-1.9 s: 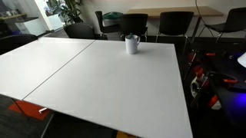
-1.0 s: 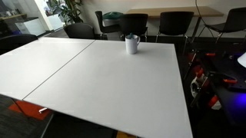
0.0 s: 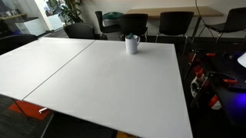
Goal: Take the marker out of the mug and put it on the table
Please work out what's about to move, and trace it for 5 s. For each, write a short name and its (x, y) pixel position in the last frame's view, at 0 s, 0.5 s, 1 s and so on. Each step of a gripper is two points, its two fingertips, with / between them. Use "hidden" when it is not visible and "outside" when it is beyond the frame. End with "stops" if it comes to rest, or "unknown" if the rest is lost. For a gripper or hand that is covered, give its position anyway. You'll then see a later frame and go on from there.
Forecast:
gripper: outside outside outside outside outside outside (150, 3)/(135, 1) (149, 16)/(135, 14) (148, 20)/(135, 20) (145, 25)/(132, 24) (145, 26)/(132, 26)

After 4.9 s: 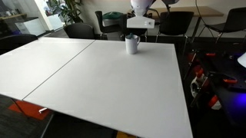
green and white marker: (131, 42) (131, 42) (131, 42) (131, 42) (131, 42) (131, 42) hidden hidden hidden (134, 35) (132, 34)
gripper: (145, 25)/(132, 25) (145, 26)/(132, 27) (140, 27)/(129, 28) (137, 31)/(128, 32) (134, 33)/(129, 33) (134, 33)/(129, 33) (133, 34)/(129, 34) (132, 34)/(130, 34) (131, 34)/(129, 35) (132, 30)/(129, 30) (135, 17)/(132, 18)

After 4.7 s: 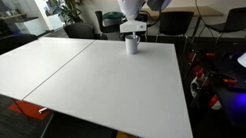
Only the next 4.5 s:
green and white marker: (134, 35) (131, 33) (127, 32) (124, 34) (119, 52) (114, 71) (114, 81) (116, 87) (119, 86) (117, 86)
gripper: (135, 25)/(132, 25) (133, 13)/(130, 13) (129, 13)/(125, 13) (125, 20)/(122, 20) (119, 38)/(116, 38) (113, 58)/(110, 59) (112, 69)/(109, 69) (116, 71)/(109, 73) (121, 68)/(105, 71) (122, 66)/(105, 72)

